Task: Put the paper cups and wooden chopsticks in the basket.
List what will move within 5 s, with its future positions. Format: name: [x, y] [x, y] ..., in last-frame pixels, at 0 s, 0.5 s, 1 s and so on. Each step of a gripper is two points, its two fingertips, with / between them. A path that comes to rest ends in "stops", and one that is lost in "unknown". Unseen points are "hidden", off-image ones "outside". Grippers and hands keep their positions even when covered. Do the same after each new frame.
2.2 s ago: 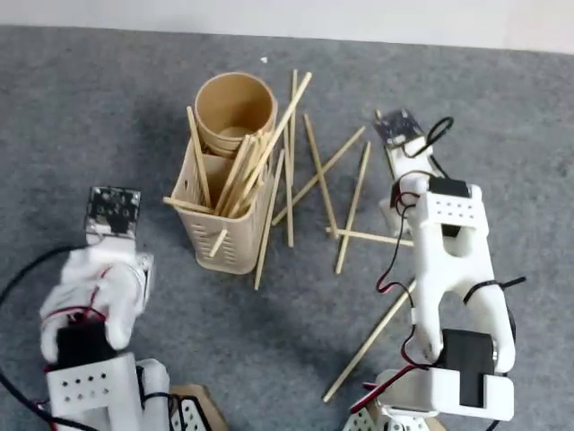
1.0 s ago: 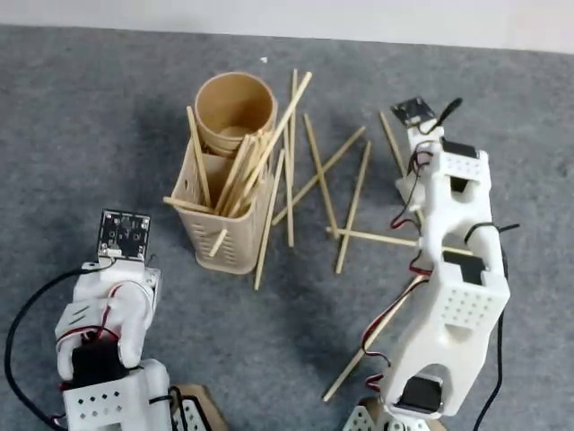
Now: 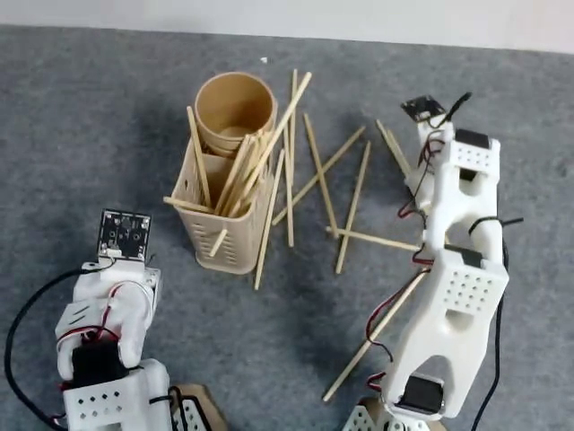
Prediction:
wooden chopstick: [409, 176] [353, 110] [296, 45] [289, 71] [313, 106] [267, 87] [231, 94] [208, 134] [201, 184] [200, 196] [199, 203]
wooden chopstick: [420, 188] [360, 121] [301, 54] [293, 78] [321, 115] [274, 96] [238, 105] [223, 144] [225, 185] [228, 186] [230, 187]
wooden chopstick: [404, 246] [403, 252] [402, 257] stops
left gripper: [131, 297]/[144, 297] [131, 297]/[145, 297] [132, 297]/[145, 297] [135, 298]/[148, 298] [137, 298]/[150, 298] [140, 299]/[154, 299] stops
right gripper: [417, 196]/[429, 189] [351, 122]/[368, 118] [286, 49]/[308, 47] [281, 97]/[302, 93] [313, 160]/[333, 155] [259, 118]/[281, 116] [226, 130]/[246, 127] [222, 152]/[250, 140] [265, 177]/[304, 154] [330, 230]/[367, 207] [370, 268]/[404, 240]

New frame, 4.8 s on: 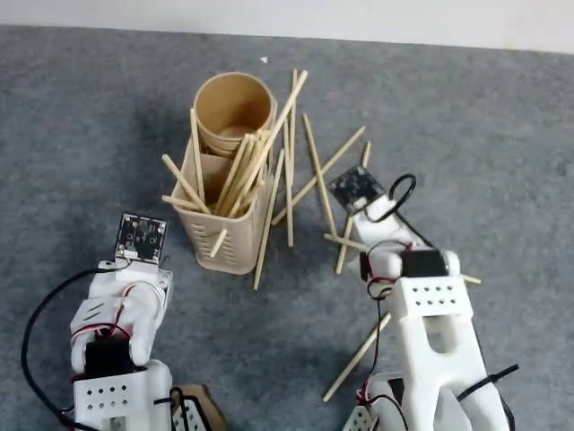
wooden chopstick: [321, 176] [321, 176] [321, 176] [321, 176] [321, 176] [321, 176] [321, 176] [323, 176] [326, 175] [361, 178] [353, 178]
right gripper: [370, 262]/[405, 239] [370, 277]/[403, 242] [364, 274]/[400, 242] [352, 228]/[384, 198] [353, 226]/[378, 204] [352, 220]/[378, 207] [335, 212]/[369, 203] [328, 209]/[362, 202] [334, 210]/[362, 205] [357, 214]/[375, 212] [349, 212]/[363, 211]

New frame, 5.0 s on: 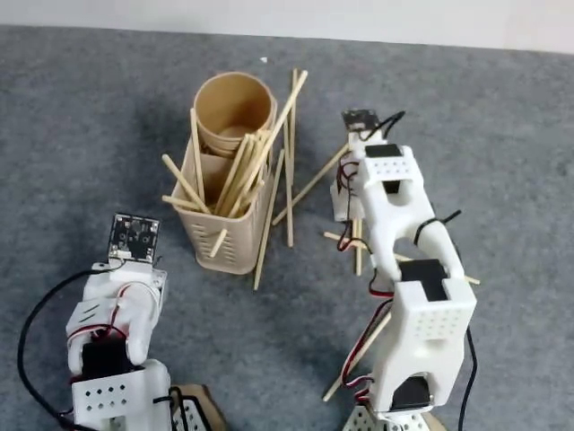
wooden chopstick: [353, 178] [356, 132] [359, 86] [305, 80] [212, 101] [209, 108] [205, 115] [201, 116] stops
wooden chopstick: [359, 207] [359, 157] [360, 106] [306, 97] [216, 117] [229, 146] [250, 184] [244, 186] stops
wooden chopstick: [402, 258] [400, 264] [399, 270] stops
left gripper: [138, 300]/[152, 300] [138, 301]/[151, 301] [137, 303]/[151, 303] [137, 303]/[150, 303] [135, 302]/[149, 302] [135, 302]/[149, 302] [135, 302]/[149, 302] [135, 302]/[149, 302] [86, 234]/[120, 231] [56, 148]/[110, 143] [138, 73]/[187, 71]
right gripper: [349, 212]/[363, 211] [348, 159]/[365, 158] [347, 106]/[367, 104] [294, 107]/[315, 103] [207, 144]/[226, 137] [216, 150]/[240, 139] [233, 153]/[265, 134] [348, 103]/[390, 93] [365, 161]/[406, 154] [352, 230]/[390, 224] [348, 224]/[384, 217]

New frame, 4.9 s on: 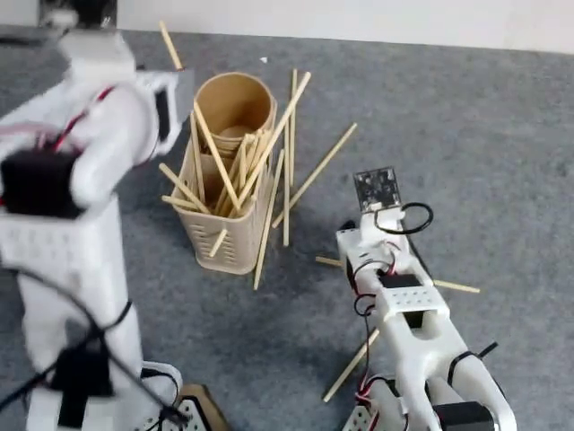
wooden chopstick: [200, 117] [200, 117] [200, 137] [199, 158] [199, 171] stops
left gripper: [135, 76]/[186, 74] [152, 61]/[190, 59] [174, 39]/[204, 38] [195, 18]/[218, 16] [173, 11]/[204, 11] [121, 20]/[172, 22] outside [65, 262]/[90, 255] [103, 278]/[124, 275] stops
right gripper: [348, 224]/[384, 217] [348, 224]/[384, 217] [348, 224]/[384, 217] [348, 224]/[384, 217] [348, 224]/[384, 217] [350, 223]/[387, 217] [345, 221]/[384, 214] [343, 236]/[380, 222] [370, 277]/[400, 250] [371, 292]/[389, 262] [377, 273]/[382, 262]

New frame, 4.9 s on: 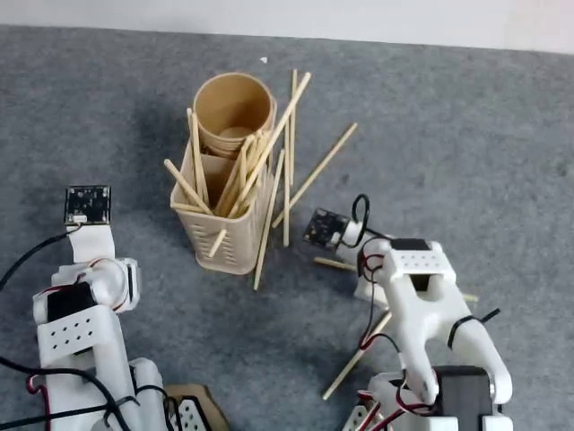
wooden chopstick: [396, 279] [402, 251] [358, 85] [286, 84] [214, 83] [233, 172] [239, 178] stops
left gripper: [107, 280]/[126, 277] [107, 280]/[126, 277] [109, 283]/[128, 279] [115, 284]/[135, 282] [122, 284]/[141, 284] stops
right gripper: [375, 282]/[379, 270] [384, 238]/[392, 231] [347, 61]/[363, 58] [271, 58]/[288, 55] [195, 55]/[212, 51] [211, 78]/[244, 65] [334, 143]/[373, 132] [363, 208]/[401, 200] [369, 273]/[403, 267] [374, 324]/[404, 321] [380, 318]/[397, 319]

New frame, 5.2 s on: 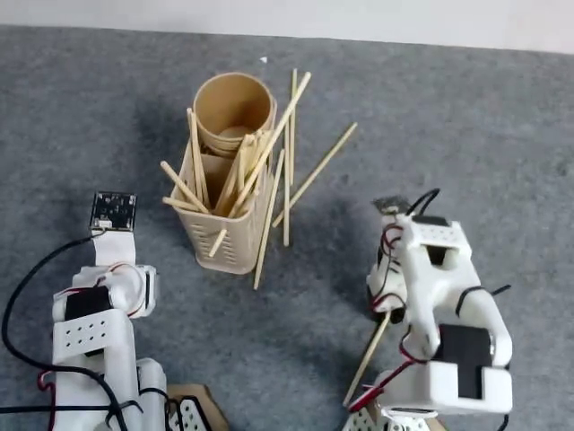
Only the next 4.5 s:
wooden chopstick: [379, 331] [358, 172] [261, 76] [215, 136] [236, 173] [238, 184] stops
wooden chopstick: [314, 175] [314, 175] [314, 175] [314, 175] hidden [314, 175] [314, 175] [314, 175] [323, 177] [327, 177]
wooden chopstick: [287, 181] [287, 181] [287, 181] [287, 181] hidden [287, 181] [287, 181] [290, 182] [331, 190] [333, 189]
right gripper: [382, 316]/[395, 318] [355, 176]/[366, 175] [250, 66]/[266, 63] [201, 111]/[223, 102] [239, 106]/[292, 88] [342, 148]/[384, 154] [294, 197]/[332, 200] [288, 206]/[322, 208] [320, 215]/[345, 217] [319, 202]/[341, 204]

